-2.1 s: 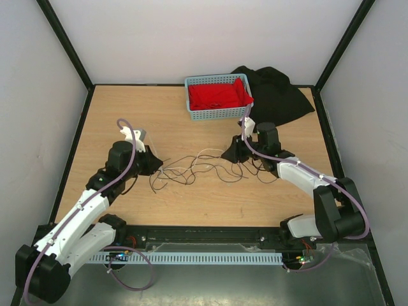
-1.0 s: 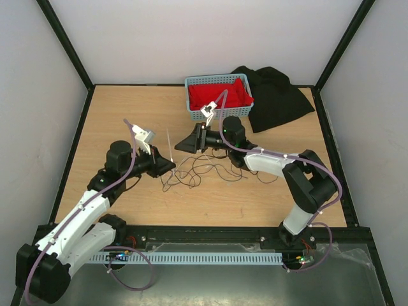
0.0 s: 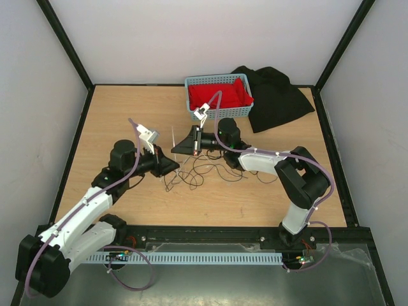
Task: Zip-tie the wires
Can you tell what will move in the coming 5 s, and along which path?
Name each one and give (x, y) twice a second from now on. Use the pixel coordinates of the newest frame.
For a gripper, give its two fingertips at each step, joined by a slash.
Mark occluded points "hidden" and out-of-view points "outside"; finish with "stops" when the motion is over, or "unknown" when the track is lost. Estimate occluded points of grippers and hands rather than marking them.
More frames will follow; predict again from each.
bundle of thin wires: (212, 170) (213, 170) (214, 169) (215, 169) (217, 168) (216, 168) (211, 168) (213, 162) (214, 155) (217, 145) (218, 139)
white zip tie: (175, 149) (174, 147) (174, 146) (174, 144) (173, 142) (170, 145) (166, 154) (184, 138) (202, 123) (215, 108) (217, 103)
robot's left gripper: (178, 164)/(179, 165) (178, 161)/(179, 162) (181, 165)/(182, 166) (184, 171)/(185, 172) (182, 170)/(183, 170) (182, 170)/(184, 171) (168, 169)/(169, 169) (178, 165)/(179, 165) (203, 147)/(204, 148) (215, 136)/(216, 137) (222, 121)/(223, 122)
robot's right gripper: (171, 150)/(171, 150) (170, 144)/(170, 144) (171, 145)/(171, 145) (169, 138)/(169, 138) (168, 134)/(168, 134) (172, 128)/(174, 127) (205, 124)/(216, 117) (215, 159)/(227, 147) (212, 172)/(225, 156) (215, 166)/(231, 155) (217, 161)/(234, 156)

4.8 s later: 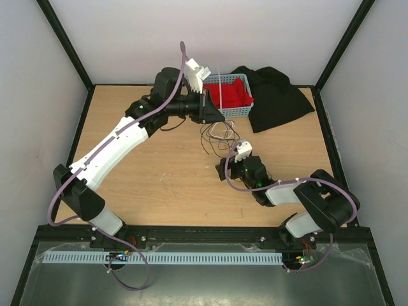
bundle of thin wires: (221, 137) (212, 145) (204, 155) (205, 155) (210, 155) (215, 154) (218, 155) stops
white zip tie: (221, 98) (208, 116) (191, 142) (185, 152) (191, 156) (196, 161) (200, 164) stops
robot's left gripper: (223, 118)/(224, 119) (209, 132)/(210, 132) (193, 160)/(194, 160) (193, 167)/(194, 167) (204, 180)/(206, 180) (206, 177)/(208, 177) (192, 174)/(205, 175) (173, 148)/(191, 150) (140, 139)/(162, 140) (108, 145)/(130, 139) (109, 153)/(131, 149)
robot's right gripper: (216, 165)/(233, 159) (222, 152)/(240, 152) (223, 140)/(241, 141) (235, 130)/(252, 134) (253, 124)/(268, 132) (253, 132)/(268, 139) (257, 124)/(274, 129) (261, 137)/(279, 140) (264, 150)/(283, 153) (263, 153)/(283, 154) (264, 147)/(284, 148)

